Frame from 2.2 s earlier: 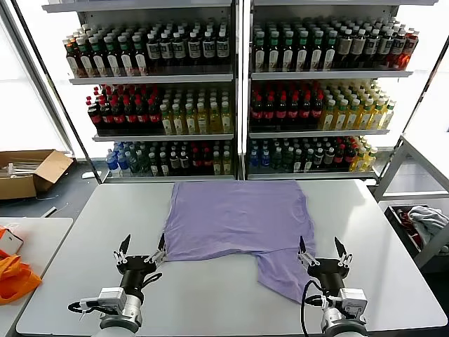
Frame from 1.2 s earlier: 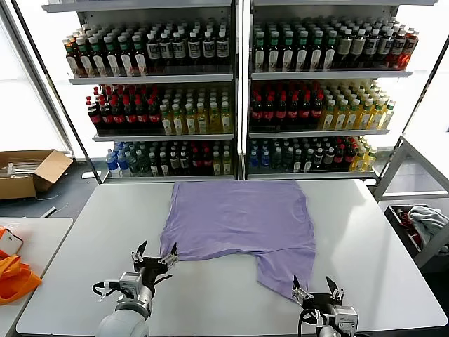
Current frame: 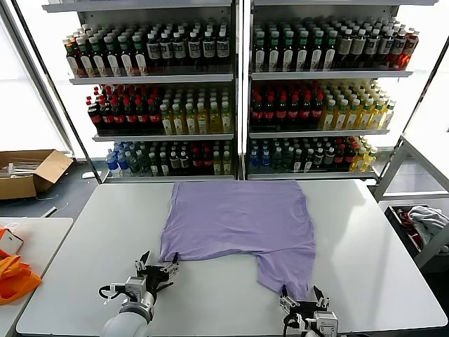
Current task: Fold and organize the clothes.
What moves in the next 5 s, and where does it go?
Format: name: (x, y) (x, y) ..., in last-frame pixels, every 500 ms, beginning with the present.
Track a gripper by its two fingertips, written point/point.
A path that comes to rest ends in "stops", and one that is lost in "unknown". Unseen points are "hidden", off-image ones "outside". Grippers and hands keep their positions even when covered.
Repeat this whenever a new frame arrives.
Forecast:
purple T-shirt: (244, 226) (244, 226) (243, 227) (241, 219) (239, 210) stops
robot's left gripper: (151, 252)/(178, 253) (164, 257)/(176, 258) (169, 256)/(170, 256) (164, 234)/(166, 234) (168, 214)/(169, 214) (174, 207)/(176, 207) (168, 209)/(176, 209) (156, 214)/(180, 214) (153, 211)/(178, 212) (155, 216)/(180, 217) (161, 222)/(179, 223)
robot's right gripper: (311, 294)/(284, 293) (303, 295)/(294, 294) (300, 280)/(297, 280) (300, 242)/(298, 242) (293, 210)/(291, 210) (288, 201)/(286, 201) (292, 201)/(278, 201) (312, 214)/(286, 213) (320, 225)/(293, 224) (322, 232)/(296, 230) (314, 238)/(301, 237)

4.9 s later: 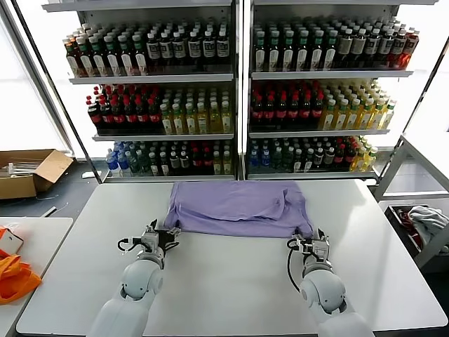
purple T-shirt: (239, 209) (239, 209) (238, 214) (238, 227) (237, 244) (238, 251) stops
robot's left gripper: (158, 220)/(179, 221) (171, 227)/(177, 228) (171, 232)/(173, 232) (161, 248)/(163, 248) (158, 274)/(159, 274) (156, 277)/(160, 277) (150, 259)/(174, 260) (151, 219)/(181, 225) (160, 203)/(185, 208) (154, 201)/(178, 205) (152, 205)/(176, 208)
robot's right gripper: (315, 237)/(299, 236) (307, 241)/(305, 240) (305, 239)/(302, 239) (314, 262)/(311, 262) (314, 281)/(311, 281) (323, 288)/(311, 288) (341, 261)/(308, 259) (331, 203)/(301, 208) (312, 181)/(287, 185) (297, 182)/(275, 185) (288, 192)/(267, 194)

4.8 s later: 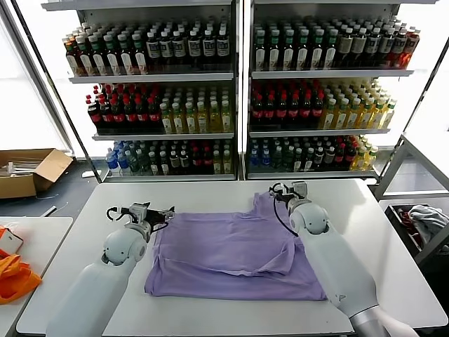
purple T-shirt: (239, 253) (239, 253) (239, 253) (239, 253) (238, 251) (235, 246) (233, 254) (232, 262) (231, 267) stops
robot's left gripper: (151, 202)/(174, 206) (155, 209)/(178, 211) (164, 218)/(176, 220) (172, 220)/(174, 220) (170, 210)/(171, 210) (162, 208)/(163, 208) (162, 223)/(164, 223) (160, 235)/(162, 236) (161, 248)/(164, 248) (146, 242)/(166, 246) (134, 246)/(163, 247)
robot's right gripper: (291, 188)/(269, 190) (288, 197)/(266, 198) (284, 203)/(272, 204) (283, 205)/(281, 205) (281, 190)/(279, 190) (285, 190)/(284, 191) (295, 219)/(293, 219) (299, 237)/(297, 237) (298, 247)/(296, 247) (310, 247)/(299, 248) (329, 238)/(300, 238)

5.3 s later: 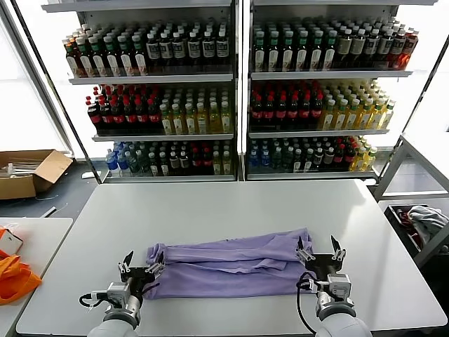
purple T-shirt: (231, 267) (230, 268) (226, 268) (195, 264) (128, 256) (140, 256) (151, 257) (160, 257) stops
robot's left gripper: (134, 251)/(163, 251) (138, 260)/(164, 259) (150, 261)/(159, 260) (119, 247)/(121, 247) (46, 219)/(48, 219) (98, 227)/(100, 227) (159, 234)/(161, 234) (183, 238)/(187, 238) (201, 241)/(219, 240) (148, 217)/(175, 215) (114, 231)/(142, 230)
robot's right gripper: (331, 239)/(300, 239) (332, 236)/(300, 236) (329, 233)/(298, 233) (336, 227)/(305, 226) (338, 227)/(307, 225) (342, 230)/(310, 227) (343, 234)/(311, 231) (338, 240)/(306, 237) (330, 239)/(299, 236) (321, 234)/(290, 233) (320, 232)/(290, 231)

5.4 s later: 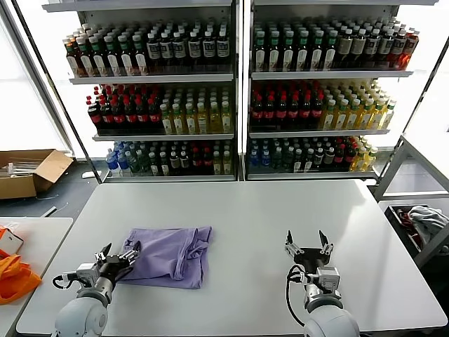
purple T-shirt: (163, 257) (156, 256) (149, 255) (107, 246) (95, 239) (160, 239) (194, 237) (201, 241) (201, 241) (201, 241) (211, 241)
robot's left gripper: (113, 242)/(139, 240) (125, 248)/(142, 246) (131, 247)/(133, 246) (66, 221)/(68, 221) (89, 213)/(91, 214) (191, 221)/(193, 221) (229, 217)/(238, 218) (203, 207)/(227, 210) (161, 214)/(188, 215) (146, 222)/(175, 222) (141, 225)/(170, 224)
robot's right gripper: (319, 234)/(289, 233) (319, 236)/(289, 235) (323, 234)/(293, 233) (324, 231)/(293, 230) (327, 237)/(296, 236) (330, 249)/(298, 247) (327, 252)/(295, 251) (302, 248)/(274, 244) (259, 247)/(239, 242) (243, 252)/(232, 250) (247, 245)/(246, 245)

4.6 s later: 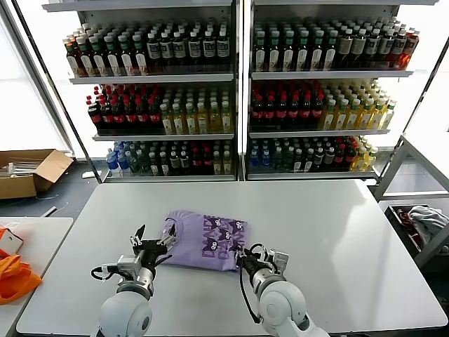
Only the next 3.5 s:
purple T-shirt: (201, 241) (214, 241) (228, 242) (237, 242) stops
robot's left gripper: (146, 224)/(174, 223) (141, 226)/(169, 224) (142, 228)/(171, 226) (142, 233)/(171, 230) (146, 237)/(175, 234) (143, 236)/(172, 233) (132, 224)/(163, 222) (125, 222)/(157, 220)
robot's right gripper: (242, 252)/(233, 250) (253, 244)/(251, 244) (281, 234)/(277, 234) (283, 242)/(264, 243) (277, 246)/(252, 247) (275, 256)/(250, 253) (312, 235)/(283, 236) (349, 230)/(316, 231)

